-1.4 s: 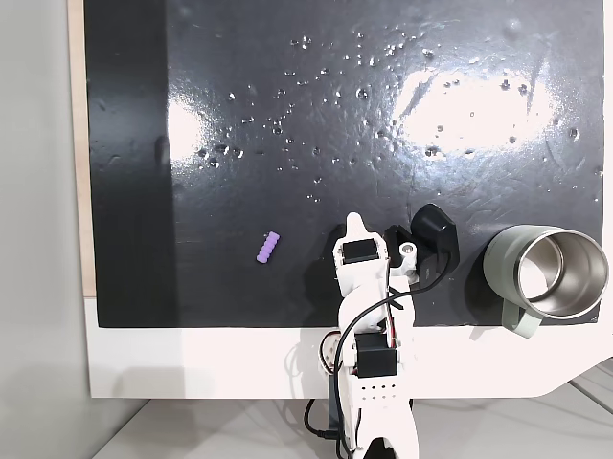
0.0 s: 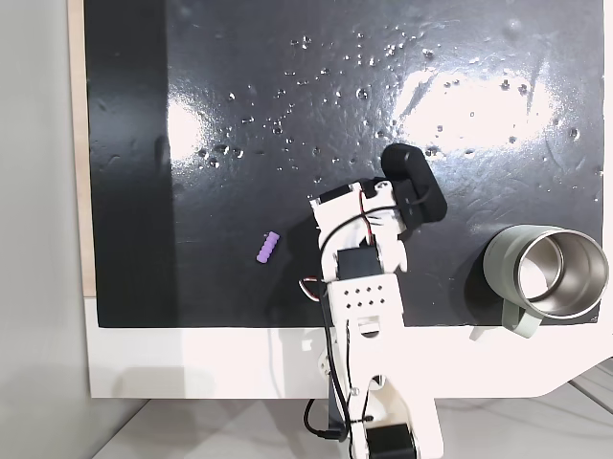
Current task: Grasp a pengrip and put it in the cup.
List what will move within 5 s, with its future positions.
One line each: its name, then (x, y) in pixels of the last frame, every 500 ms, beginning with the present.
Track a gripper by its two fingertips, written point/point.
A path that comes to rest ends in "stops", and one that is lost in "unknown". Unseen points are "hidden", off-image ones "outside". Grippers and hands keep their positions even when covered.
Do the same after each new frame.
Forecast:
purple pen grip: (268, 248) (268, 248) hidden hidden hidden hidden hidden hidden hidden hidden (572, 288)
gripper: (343, 199)/(343, 199) (314, 199)/(314, 199) (289, 215)/(272, 203) (285, 231)/(248, 210) (286, 248)/(250, 232) (283, 253)/(271, 248) (284, 253)/(283, 252) (368, 221)/(368, 220) (465, 283)/(465, 282) (545, 315)/(546, 314) (583, 293)/(584, 292)

